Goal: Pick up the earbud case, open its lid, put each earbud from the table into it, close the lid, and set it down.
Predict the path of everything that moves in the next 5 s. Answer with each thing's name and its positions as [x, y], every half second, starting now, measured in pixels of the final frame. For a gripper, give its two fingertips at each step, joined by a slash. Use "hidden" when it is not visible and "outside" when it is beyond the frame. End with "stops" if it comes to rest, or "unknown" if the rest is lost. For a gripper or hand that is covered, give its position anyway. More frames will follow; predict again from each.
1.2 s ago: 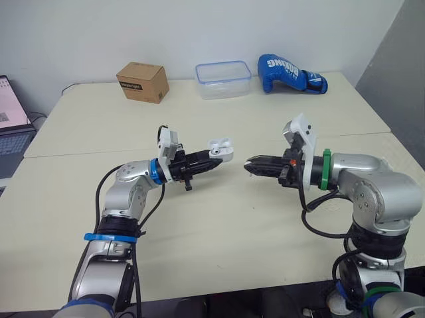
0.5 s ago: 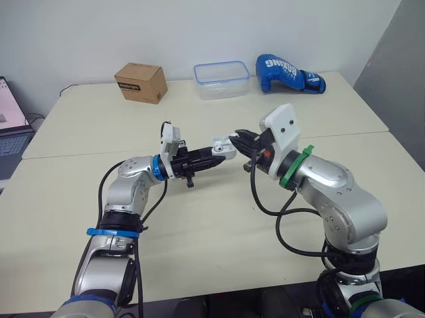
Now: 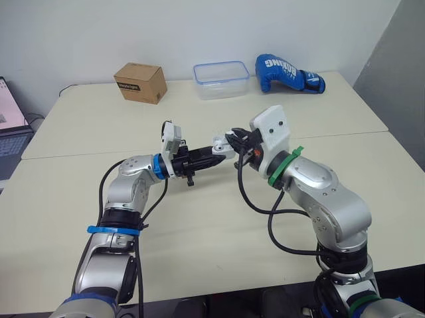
white earbud: [230, 136] [230, 138] [230, 138] [230, 138] [230, 140] [230, 140] [231, 139] [233, 144] [231, 149] [230, 149] hidden
right gripper: [224, 135]/[231, 129] [225, 138]/[231, 132] [225, 138]/[231, 133] [224, 138]/[231, 132] [224, 138]/[230, 131] [223, 132]/[234, 121] [242, 117]/[244, 114] [234, 137]/[236, 132] [225, 140]/[226, 136] [227, 141]/[228, 137] [221, 139]/[222, 136]

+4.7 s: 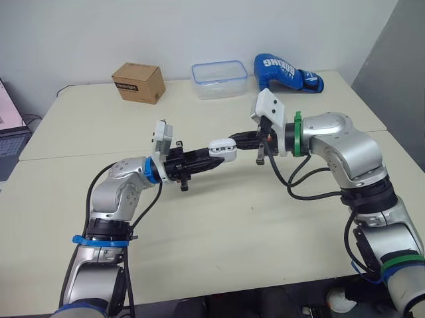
white earbud case: [222, 150] [221, 154] [218, 158] [220, 169] [218, 184] [218, 184] [214, 184] [211, 184] [212, 184] [219, 183] [220, 183]
left gripper: [224, 159]/[219, 150] [223, 161]/[218, 152] [220, 164]/[216, 156] [221, 172]/[218, 169] [220, 186]/[218, 184] [220, 186]/[218, 184] [205, 190]/[200, 187] [191, 194]/[182, 190] [175, 206]/[163, 201] [162, 225]/[145, 219] [157, 232]/[138, 227]
right gripper: [227, 142]/[228, 138] [217, 138]/[218, 135] [232, 144]/[234, 141] [258, 165]/[258, 162] [266, 177]/[267, 174] [265, 182]/[266, 179] [260, 177]/[261, 175] [256, 173]/[256, 170] [256, 182]/[257, 179] [266, 201]/[267, 198] [275, 203]/[276, 200]

